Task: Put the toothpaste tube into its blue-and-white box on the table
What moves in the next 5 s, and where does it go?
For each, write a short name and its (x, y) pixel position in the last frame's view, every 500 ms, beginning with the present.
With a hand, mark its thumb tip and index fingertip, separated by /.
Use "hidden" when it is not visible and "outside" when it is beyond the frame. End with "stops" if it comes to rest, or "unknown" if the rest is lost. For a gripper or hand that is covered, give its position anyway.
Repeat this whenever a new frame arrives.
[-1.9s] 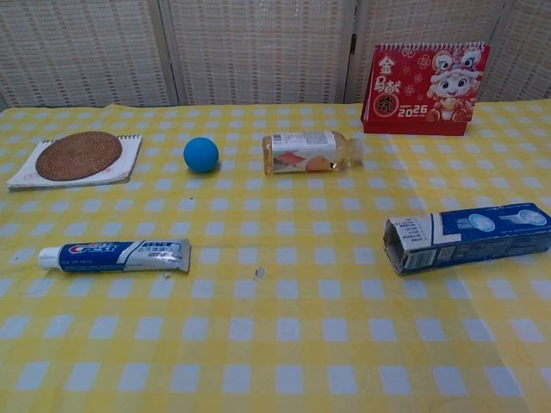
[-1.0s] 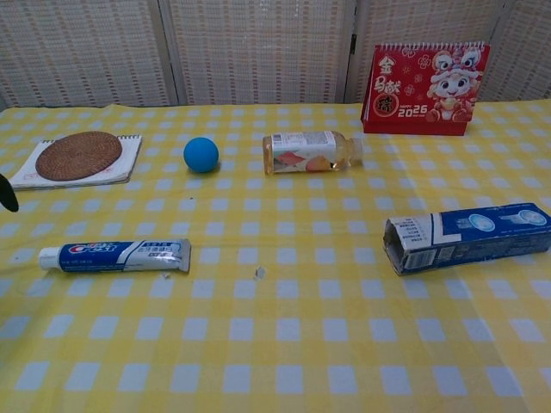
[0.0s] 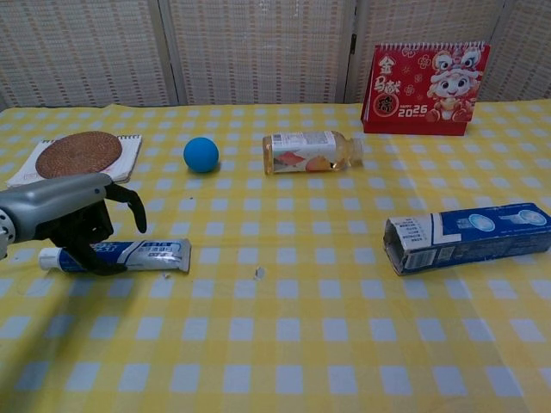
toothpaste tube: (116, 256) (116, 256) (116, 257) (133, 239) (172, 188) (162, 155) (148, 147) (139, 145) (133, 142) (123, 103) (140, 14)
blue-and-white toothpaste box: (468, 237) (468, 237) (468, 237) (468, 237) (468, 237) (468, 237) (468, 237) (468, 237) (468, 237) (463, 222) (417, 170)
left robot hand: (126, 268)/(143, 231) (140, 272)/(158, 236) (148, 274)/(160, 241) (162, 242)/(166, 212) (166, 171)/(150, 125) (151, 129)/(129, 76) (140, 120)/(120, 68) (133, 119)/(110, 68) (125, 114)/(102, 64) (112, 67)/(83, 18) outside
right robot hand: outside outside outside outside outside (548, 244)/(488, 172) (519, 250)/(464, 186) (494, 250)/(460, 211) (486, 250)/(463, 212) (481, 238)/(462, 196) (433, 203)/(430, 153)

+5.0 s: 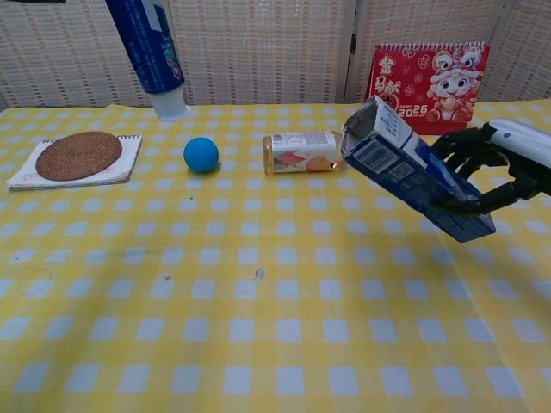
toothpaste tube: (140, 14) (201, 0) (237, 0) (254, 0) (255, 0) (256, 0) hidden hidden hidden hidden hidden
blue-and-white toothpaste box: (417, 170) (350, 158) (308, 164) (294, 158) (291, 138) (282, 119) (277, 117) (282, 115) (327, 129) (404, 184) (416, 223)
left robot hand: outside outside outside outside outside outside outside outside (168, 28)/(164, 9) (43, 152)/(79, 60) (29, 201)/(76, 98)
right robot hand: (433, 203)/(430, 153) (363, 198)/(368, 147) (323, 204)/(329, 154) (309, 199)/(318, 149) (304, 183)/(316, 133) (294, 166)/(309, 116) (292, 166)/(306, 115) (298, 163)/(313, 114) (345, 176)/(351, 120) (422, 214)/(415, 162) (433, 242)/(413, 197)

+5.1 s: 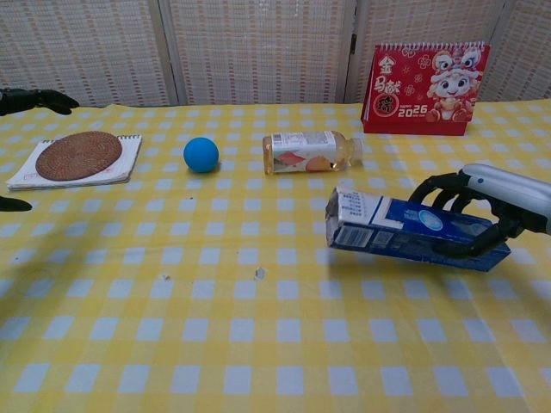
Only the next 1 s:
blue-and-white toothpaste box: (415, 230) (412, 246) (412, 246)
left robot hand: (32, 207)/(79, 105) (2, 210)/(49, 104) outside
right robot hand: (432, 247)/(409, 204) (462, 228)/(424, 144) outside

